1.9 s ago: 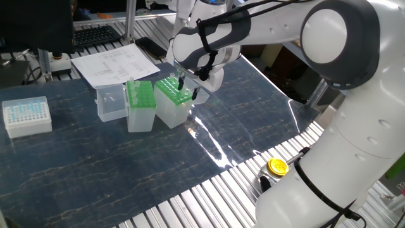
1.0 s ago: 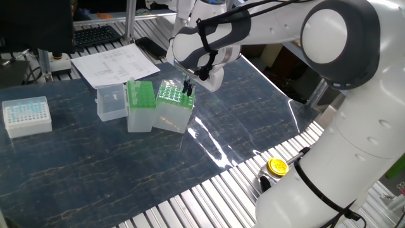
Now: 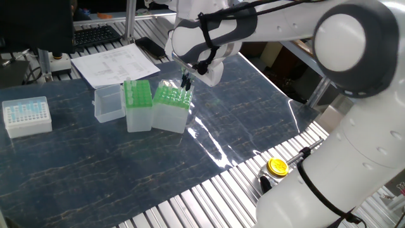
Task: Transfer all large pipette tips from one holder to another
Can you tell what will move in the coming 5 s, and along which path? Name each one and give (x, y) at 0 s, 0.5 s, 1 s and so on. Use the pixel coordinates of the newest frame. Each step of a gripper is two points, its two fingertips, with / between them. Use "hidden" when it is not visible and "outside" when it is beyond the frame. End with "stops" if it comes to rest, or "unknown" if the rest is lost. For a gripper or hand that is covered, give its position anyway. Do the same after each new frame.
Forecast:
large clear pipette tip: (180, 103) (181, 99) (182, 95) (184, 88) (186, 85) (188, 84) (188, 80) (187, 74) (184, 75) (176, 75) (172, 75)
gripper: (185, 90)/(184, 89) (186, 87)/(185, 86) (189, 83)/(187, 82) (189, 73)/(187, 72) (193, 70)/(192, 69) (194, 70)/(192, 69) (194, 68)/(192, 67) (194, 60)/(192, 59) (190, 60)/(189, 59) (182, 60)/(181, 58) (180, 60)/(178, 59)

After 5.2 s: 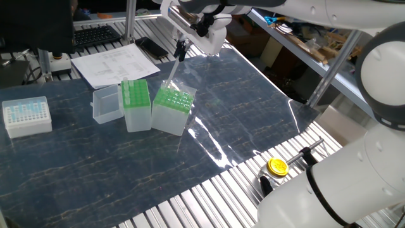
large clear pipette tip: (172, 75) (172, 75) (174, 75) (171, 75) (168, 76) (162, 75) (157, 75) (150, 75) (147, 76) (144, 78) (143, 80)
gripper: (179, 60)/(178, 59) (179, 60)/(178, 59) (180, 60)/(179, 59) (180, 61)/(178, 60) (174, 61)/(173, 60) (169, 60)/(167, 59) (162, 59)/(161, 58) (156, 59)/(155, 58) (150, 60)/(149, 59) (147, 62)/(146, 61) (147, 64)/(146, 63)

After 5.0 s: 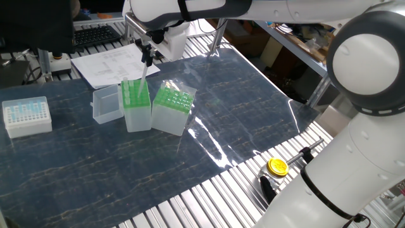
large clear pipette tip: (143, 80) (143, 80) (143, 80) (145, 81) (145, 82) (147, 81) (149, 81) (150, 82) (151, 84) (150, 88) (150, 91)
gripper: (147, 64)/(146, 63) (147, 64)/(146, 63) (148, 65)/(147, 64) (148, 66)/(146, 65) (148, 66)/(147, 65) (152, 67)/(150, 66) (153, 67)/(151, 66) (154, 67)/(152, 66) (154, 70)/(153, 69) (155, 73)/(153, 72) (156, 79)/(154, 77)

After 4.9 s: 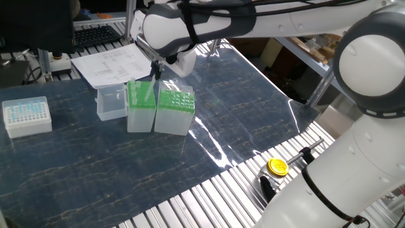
large clear pipette tip: (150, 91) (150, 92) (149, 94) (149, 95) (149, 97) (146, 108) stops
gripper: (155, 77)/(154, 76) (155, 83)/(154, 82) (154, 83)/(153, 82) (154, 83)/(153, 82) (154, 83)/(153, 82) (154, 83)/(153, 82) (160, 89)/(148, 77) (163, 91)/(144, 75) (170, 88)/(148, 75) (173, 87)/(150, 76) (174, 90)/(150, 81)

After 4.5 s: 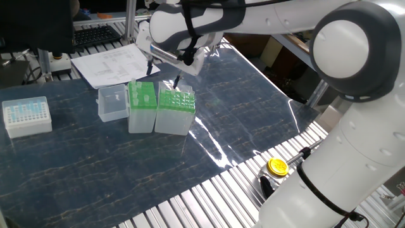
gripper: (173, 87)/(150, 76) (174, 90)/(150, 81) (175, 95)/(150, 87) (177, 101)/(152, 94) (177, 101)/(152, 94) (177, 101)/(152, 94) (165, 100)/(165, 100) (165, 113)/(165, 113) (164, 117)/(164, 117) (164, 115)/(164, 115) (163, 111)/(163, 111)

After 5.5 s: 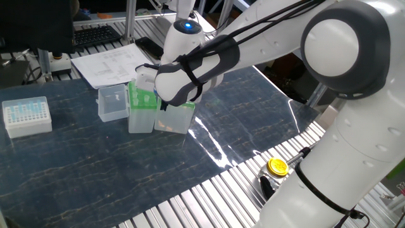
gripper: (163, 109)/(163, 109) (163, 109)/(163, 109) (164, 108)/(164, 108) (166, 106)/(166, 106) (166, 106)/(166, 106) (165, 107)/(165, 107) (162, 102)/(162, 102) (160, 90)/(160, 90) (160, 85)/(160, 85) (162, 82)/(162, 82) (164, 82)/(164, 82)

